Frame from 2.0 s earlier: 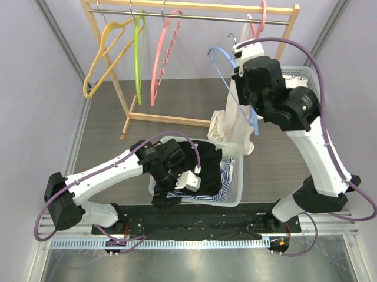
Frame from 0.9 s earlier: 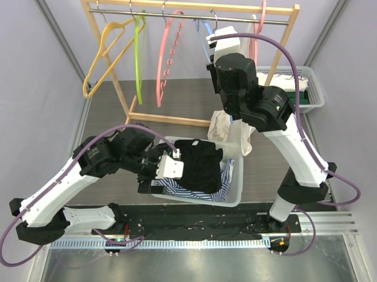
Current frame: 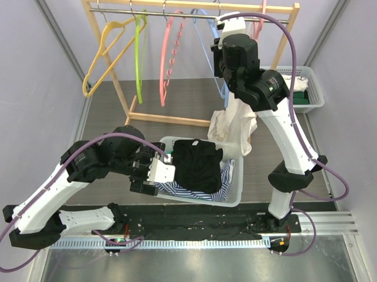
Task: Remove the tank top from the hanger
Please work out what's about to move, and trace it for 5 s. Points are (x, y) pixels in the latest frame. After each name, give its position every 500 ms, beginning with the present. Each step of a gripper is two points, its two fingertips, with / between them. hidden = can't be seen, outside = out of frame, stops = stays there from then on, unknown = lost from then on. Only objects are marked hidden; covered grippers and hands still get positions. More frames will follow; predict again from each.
blue hanger: (212, 53) (206, 51) (202, 51) (204, 53) (206, 55) (204, 56) (203, 56) (209, 55) (209, 55) (206, 56) (204, 56)
robot's left gripper: (160, 158)/(155, 186) (159, 157)/(155, 185) (155, 151)/(154, 178) (154, 144)/(156, 171) (154, 138)/(158, 164) (153, 137)/(158, 164) (153, 138)/(158, 164) (151, 137)/(157, 163) stops
robot's right gripper: (219, 58)/(222, 57) (216, 56)/(218, 56) (192, 69)/(214, 63) (246, 69)/(278, 65) (251, 74)/(282, 72) (248, 78)/(263, 77) (245, 77)/(256, 76) (253, 66)/(265, 64) (248, 72)/(275, 70) (257, 88)/(279, 88) (259, 96)/(260, 96)

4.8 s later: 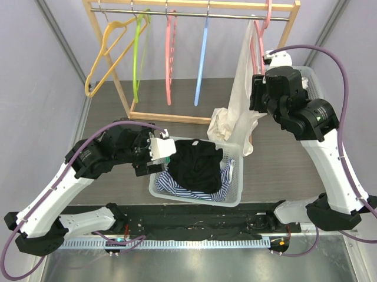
thick pink hanger: (259, 57) (249, 56) (257, 53) (254, 55) (274, 71) (261, 54) (220, 88) (192, 124) (187, 131) (180, 129) (180, 129)
white tank top: (239, 106) (236, 100) (240, 98) (239, 98) (252, 108) (239, 103) (215, 131) (203, 158) (204, 162) (198, 162) (196, 161)
robot's left gripper: (149, 139)/(155, 164) (150, 139)/(155, 164) (149, 138)/(155, 164) (149, 138)/(155, 164) (149, 132)/(156, 158) (148, 130)/(155, 156) (142, 126)/(151, 153) (121, 122)/(134, 155) (152, 106)/(160, 138) (160, 116)/(164, 139) (165, 126)/(165, 127)
robot's right gripper: (253, 97)/(264, 97) (262, 93)/(264, 92) (267, 89)/(269, 88) (264, 89)/(266, 89) (289, 118)/(290, 118) (307, 108)/(309, 106) (263, 113)/(264, 111) (238, 147)/(239, 145) (235, 149)/(235, 147) (227, 141)/(227, 140) (227, 139)/(228, 137)

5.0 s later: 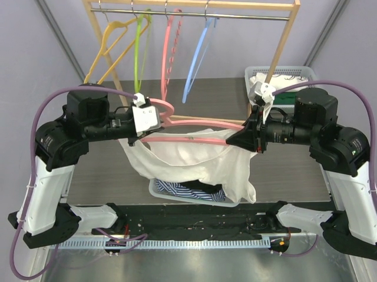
thick pink hanger: (180, 129) (182, 122) (183, 121) (182, 123) (182, 128) (184, 137) (189, 144) (198, 145) (209, 143) (210, 144) (212, 144)
white tank top: (196, 162) (197, 152) (196, 151) (200, 151) (206, 154) (197, 161) (197, 162) (197, 163) (197, 159) stops
robot's left gripper: (165, 126)/(165, 127) (159, 123)/(159, 124) (160, 124)/(160, 124) (159, 126)/(159, 127) (160, 128)/(160, 129) (169, 139)/(169, 140) (176, 145)/(176, 146) (176, 137)/(176, 148) (149, 108)/(162, 137) (163, 116)/(172, 137) (155, 106)/(169, 133)
robot's right gripper: (227, 139)/(228, 137) (240, 136)/(259, 117) (235, 135)/(251, 120) (254, 125)/(254, 125) (253, 139)/(273, 126) (251, 140)/(267, 112) (213, 148)/(220, 128) (217, 149)/(217, 149) (239, 150)/(240, 149) (232, 149)/(232, 148) (238, 151)/(239, 150)

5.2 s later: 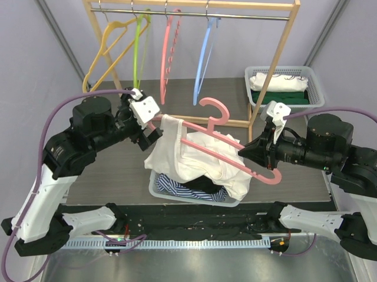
thick pink hanger: (213, 143) (211, 142) (214, 141) (241, 154) (246, 117) (251, 79) (263, 57) (250, 52) (246, 47) (244, 43) (238, 40)
white tank top: (197, 157) (197, 157) (197, 155) (192, 151) (198, 155) (203, 161) stops
robot's left gripper: (147, 105)/(163, 130) (155, 119)/(168, 137) (162, 121)/(162, 122) (138, 101)/(138, 101) (160, 123)/(160, 123) (179, 150)/(179, 150) (179, 162)/(183, 184) (183, 145)/(186, 170) (171, 130)/(173, 160) (167, 130)/(169, 159) (165, 132)/(167, 161)
robot's right gripper: (238, 150)/(239, 149) (237, 148)/(237, 147) (239, 148)/(240, 147) (266, 164)/(267, 163) (300, 144)/(301, 144) (265, 92)/(266, 92) (269, 63)/(270, 63) (257, 62)/(258, 61) (256, 60)/(257, 60) (253, 57)/(254, 57) (247, 55)/(248, 55)

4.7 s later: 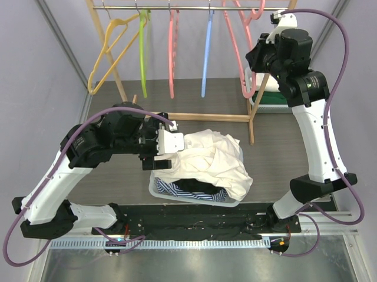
thick pink hanger: (241, 41) (237, 39) (235, 35) (234, 33) (221, 106) (221, 111) (221, 110) (221, 110) (224, 105) (228, 95) (226, 89)
robot's right gripper: (250, 56)/(251, 56) (247, 55)/(248, 55) (246, 52)/(247, 52) (245, 51)/(246, 51) (241, 69)/(248, 70) (232, 101)/(254, 95) (239, 128)/(259, 119) (241, 131)/(256, 122) (239, 134)/(248, 128) (243, 126)/(245, 125) (243, 121)/(244, 120)

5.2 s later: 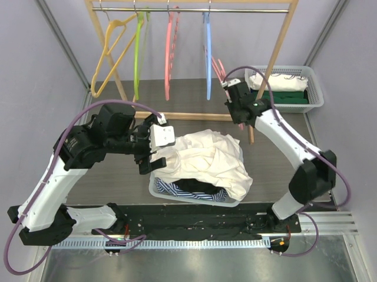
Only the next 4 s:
blue hanger: (208, 51) (210, 47) (213, 49) (215, 47) (213, 44) (210, 46) (210, 48) (214, 48) (216, 48)
thick pink hanger: (226, 87) (236, 50) (234, 43) (236, 36) (232, 32) (232, 37) (232, 41) (237, 45) (243, 50)
robot's right gripper: (239, 118)/(240, 118) (243, 95)/(244, 95) (239, 83)/(240, 83) (240, 76)/(241, 76) (235, 73)/(236, 73) (234, 79)/(235, 79) (235, 81)/(236, 81) (235, 82)/(235, 82) (229, 73)/(245, 78)

